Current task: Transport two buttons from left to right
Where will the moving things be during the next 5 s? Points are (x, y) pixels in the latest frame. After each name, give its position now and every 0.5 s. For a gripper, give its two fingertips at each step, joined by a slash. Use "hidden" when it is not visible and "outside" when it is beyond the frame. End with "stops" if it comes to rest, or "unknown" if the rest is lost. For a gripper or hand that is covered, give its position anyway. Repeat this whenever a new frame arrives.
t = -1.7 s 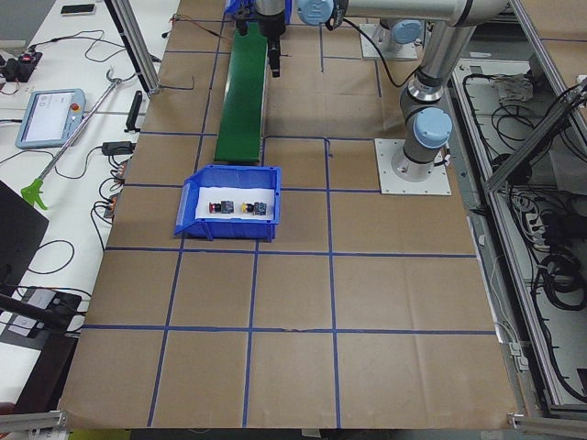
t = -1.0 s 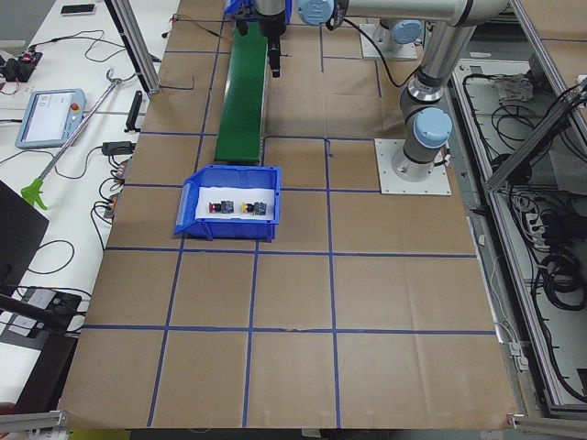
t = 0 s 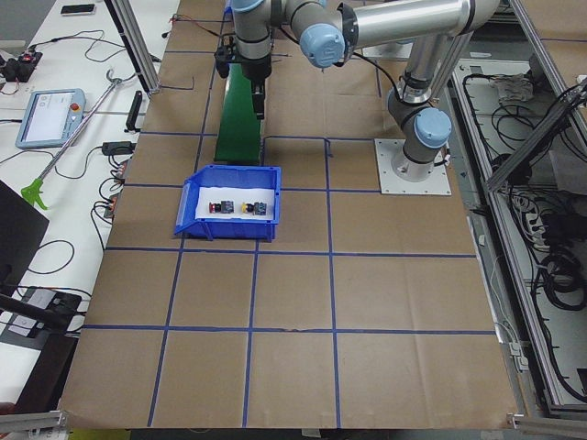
yellow push button: (254, 209) (254, 209) (254, 209) (254, 209) (254, 209) (254, 209) (254, 204) (250, 186) (243, 162) (239, 142) (240, 135)
robot's left gripper: (261, 116)/(261, 94) (254, 162)/(255, 138) (242, 190)/(244, 166) (243, 208)/(245, 185) (252, 215)/(253, 192) (254, 216)/(254, 198) (253, 212)/(254, 202) (252, 196)/(252, 185) (245, 177)/(246, 166) (237, 139)/(238, 130) (240, 118)/(239, 110)

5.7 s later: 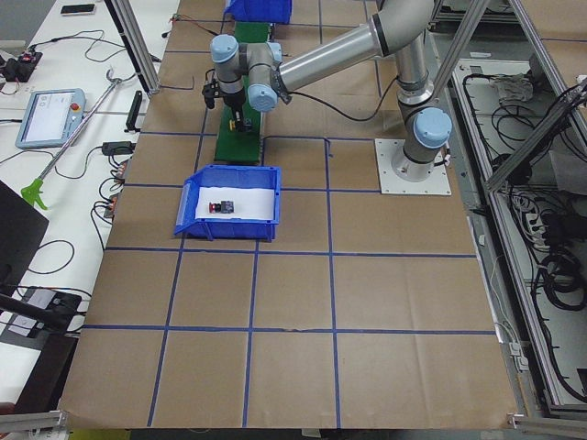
yellow push button: (241, 126) (242, 123) (242, 121) (242, 117) (242, 113) (243, 108) (244, 104) (244, 100) (244, 96) (245, 92) hidden
red push button: (221, 207) (221, 207) (221, 207) (221, 207) (221, 207) (221, 207) (221, 207) (221, 207) (220, 206) (219, 204) (224, 182)
robot's left gripper: (242, 130)/(240, 123) (237, 128)/(234, 113) (232, 111)/(229, 92) (223, 124)/(223, 103) (223, 166)/(225, 143) (225, 194)/(227, 170) (223, 209)/(225, 186) (221, 218)/(223, 196) (221, 217)/(223, 201) (219, 209)/(220, 200) (224, 189)/(224, 179)

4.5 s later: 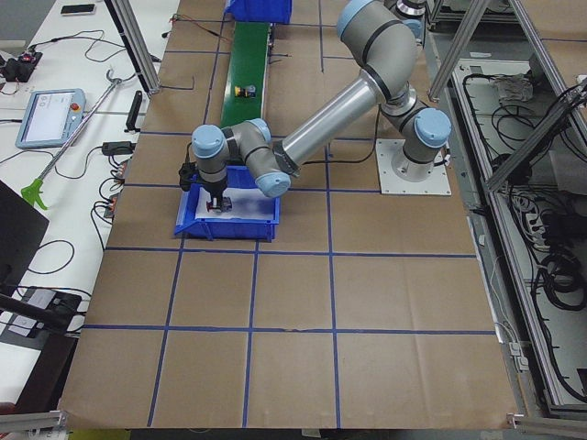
yellow push button: (245, 92) hidden hidden (246, 79) hidden hidden hidden hidden hidden hidden (249, 55)
red push button: (219, 204) (224, 182) (228, 154) (231, 123) (234, 122) (237, 126) (237, 126) (238, 127) (239, 126) (239, 122) (240, 118)
robot's left gripper: (219, 209)/(220, 199) (224, 189)/(225, 179) (229, 167)/(230, 157) (230, 130)/(231, 121) (236, 123)/(237, 115) (237, 132)/(239, 125) (237, 135)/(239, 127) (231, 135)/(235, 117) (232, 116)/(237, 97) (258, 90)/(259, 70) (282, 90)/(282, 71)
robot's right gripper: outside outside outside outside outside outside (282, 0)/outside (282, 2)/outside (278, 4)/outside (268, 7)/outside (260, 13)/(259, 1)

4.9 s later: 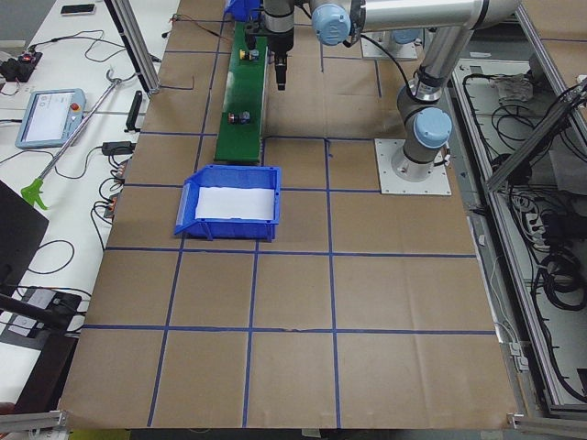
yellow push button: (249, 55) (250, 52) (250, 49) (250, 46) (250, 43) hidden hidden hidden hidden hidden hidden
red push button: (239, 118) (240, 114) (240, 110) (241, 106) (241, 102) (242, 98) (242, 94) (243, 90) (243, 86) (243, 81) (244, 77)
robot's right gripper: (261, 12)/(260, 0) (245, 20)/(245, 7) (242, 37)/(243, 24) (245, 49)/(246, 37) (252, 53)/(252, 43) (250, 36)/(250, 31) outside outside outside (272, 6)/(271, 3) (278, 10)/(277, 6)

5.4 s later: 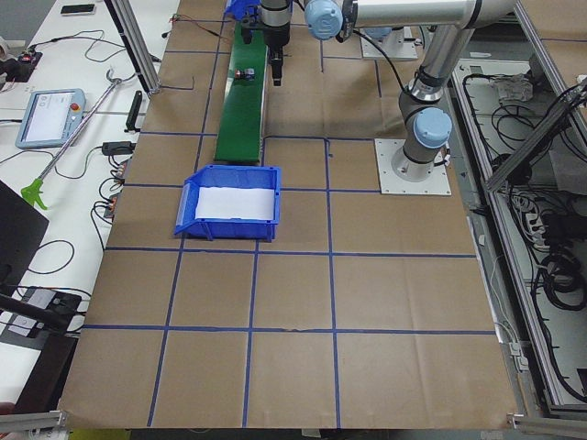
red push button: (244, 74) (245, 71) (245, 67) (246, 63) (246, 59) (247, 56) (247, 52) (248, 48) (248, 43) hidden hidden
robot's right gripper: (278, 8)/(276, 2) outside outside outside (245, 15)/(248, 3) (247, 21)/(250, 9) (244, 34)/(247, 22) (245, 51)/(247, 39) (249, 53)/(251, 43) (251, 28)/(252, 23) outside

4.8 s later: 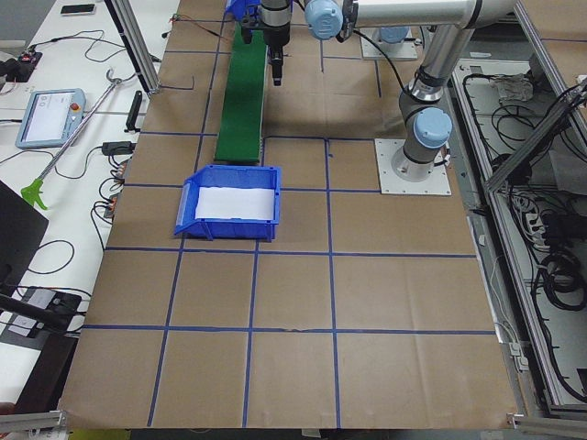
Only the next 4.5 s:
robot's right gripper: outside outside outside outside (255, 4)/(255, 0) (250, 3)/outside outside outside outside outside

